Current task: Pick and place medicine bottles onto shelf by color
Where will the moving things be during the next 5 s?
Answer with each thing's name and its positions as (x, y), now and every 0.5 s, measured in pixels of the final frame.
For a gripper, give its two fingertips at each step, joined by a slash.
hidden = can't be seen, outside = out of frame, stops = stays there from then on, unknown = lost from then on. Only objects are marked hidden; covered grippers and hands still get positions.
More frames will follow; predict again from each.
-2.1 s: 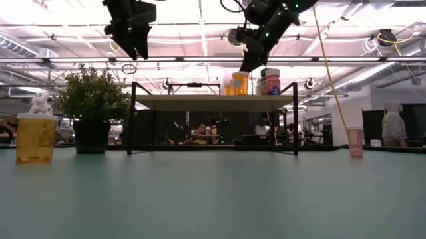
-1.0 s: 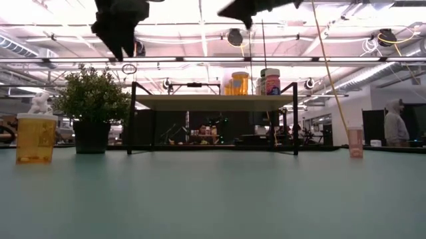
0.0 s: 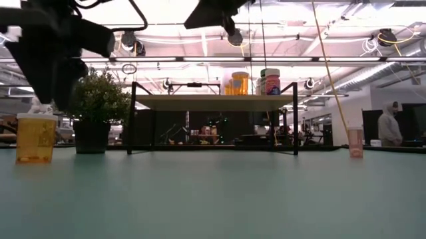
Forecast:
orange pill bottle: (36, 138) (36, 138) (36, 138) (32, 138) (23, 138) (99, 86) (167, 50) (197, 77) (201, 87) (200, 89) (200, 91)
left gripper: (45, 104)/(63, 111) (19, 95)/(52, 109) (17, 99)/(57, 109) (24, 113)/(62, 117) (5, 135)/(45, 137) (91, 83)/(112, 81) (166, 47)/(173, 43) (192, 71)/(206, 71) (198, 79)/(209, 80) (198, 81)/(208, 79) (186, 63)/(195, 59)
right gripper: (184, 27)/(187, 24) (179, 25)/(178, 20) (173, 21)/(170, 15) (172, 20)/(169, 13) (171, 23)/(169, 16) outside outside (278, 30)/(276, 26) (279, 34)/(278, 30) (279, 35)/(278, 32) (271, 30)/(271, 26)

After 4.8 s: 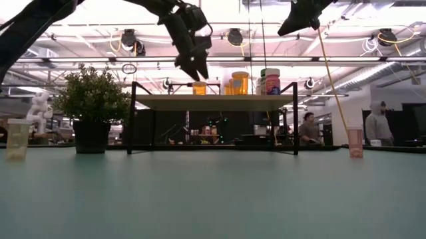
pale yellow pill bottle: (18, 140) (18, 140) (18, 140) (18, 140) (18, 140) (18, 140) (18, 140) (27, 132) (50, 110) (73, 89) (159, 66)
left gripper: (198, 82)/(207, 79) (166, 36)/(177, 30) (105, 17)/(115, 1) (74, 53)/(79, 51) (131, 65)/(135, 61) (86, 91)/(92, 88) (40, 118)/(50, 115) (23, 124)/(33, 122) (47, 101)/(54, 99) (72, 78)/(75, 76) (157, 61)/(163, 59)
right gripper: (280, 36)/(278, 33) (259, 21)/(262, 17) (224, 13)/(223, 4) (238, 12)/(239, 7) (298, 40)/(294, 27) (291, 46)/(287, 32) (284, 53)/(279, 38) (279, 57)/(274, 41) (277, 55)/(273, 40) (276, 54)/(272, 39) (272, 61)/(268, 48)

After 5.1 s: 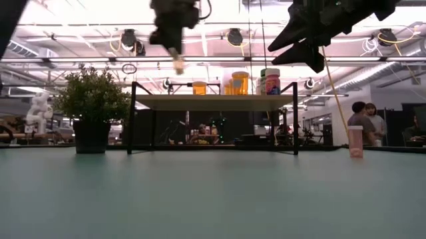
pale yellow pill bottle: (176, 61) (192, 90) (192, 90) (195, 90) (197, 89) stops
left gripper: (174, 58)/(180, 55) (189, 87)/(197, 86) (188, 87)/(197, 86) (190, 86)/(200, 86) (193, 86)/(203, 85) (194, 88)/(204, 84) (177, 65)/(184, 59) (142, 27)/(144, 25) (51, 35)/(56, 31) outside outside
right gripper: (271, 62)/(268, 50) (270, 66)/(266, 54) (270, 69)/(266, 58) (270, 68)/(265, 57) (270, 68)/(266, 57) (271, 70)/(267, 58) (271, 70)/(266, 58) (270, 69)/(266, 58) (268, 63)/(264, 49) (266, 47)/(262, 31) (250, 41)/(245, 23)

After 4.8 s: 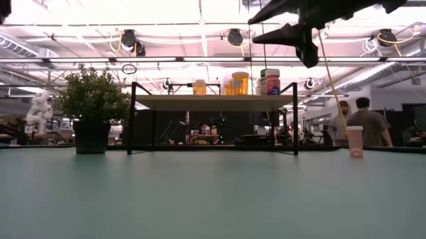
clear pill bottle: hidden hidden hidden hidden hidden (29, 153) (28, 153) (25, 153) (18, 147) (74, 106) (129, 66)
left gripper: outside outside outside outside outside (89, 55)/(99, 60) (47, 97)/(77, 97) (8, 140)/(53, 136) (8, 153)/(35, 154) (65, 112)/(86, 113) (123, 72)/(136, 71)
right gripper: (252, 40)/(248, 23) (248, 42)/(243, 23) (246, 44)/(242, 24) (246, 44)/(242, 24) (246, 41)/(241, 21) (269, 24)/(266, 4) (273, 27)/(269, 8) (275, 31)/(271, 13) (272, 33)/(268, 17) outside outside

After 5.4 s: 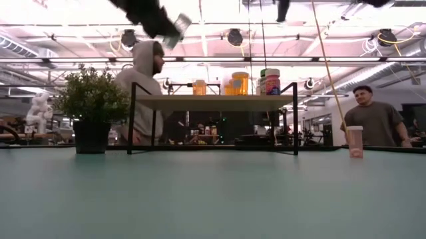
clear pill bottle: (177, 31) hidden hidden (191, 1) (191, 4) (190, 7) (186, 11) (187, 13) (191, 13) (196, 7) (196, 6)
left gripper: (173, 37)/(180, 35) outside outside outside (190, 4)/(196, 1) (190, 7)/(197, 5) (186, 11)/(193, 11) (186, 14)/(194, 14) (191, 12)/(199, 12) (194, 6)/(202, 5) (194, 5)/(202, 4)
right gripper: outside outside outside outside outside (196, 1)/(192, 0) (195, 4)/(190, 0) (195, 11)/(190, 1) (196, 16)/(191, 2) (197, 9)/(193, 1) (195, 4)/(193, 0)

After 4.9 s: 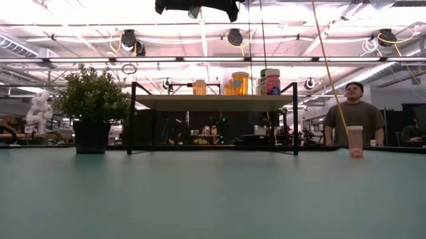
clear pill bottle: (196, 6) (196, 5) (194, 31) (192, 58) (195, 80) (198, 87) stops
left gripper: (194, 5)/(202, 4) (194, 4)/(202, 2) (181, 20)/(190, 12) (168, 36)/(177, 22) (161, 41)/(170, 23) (160, 39)/(168, 21) (161, 39)/(168, 21) (165, 37)/(168, 20) (172, 24)/(174, 16) outside outside
right gripper: (195, 5)/(193, 0) (194, 2)/(192, 0) (191, 27)/(188, 24) (189, 52)/(184, 48) (193, 74)/(188, 71) (195, 81)/(190, 78) (198, 72)/(192, 68) (212, 31)/(207, 27) outside outside outside

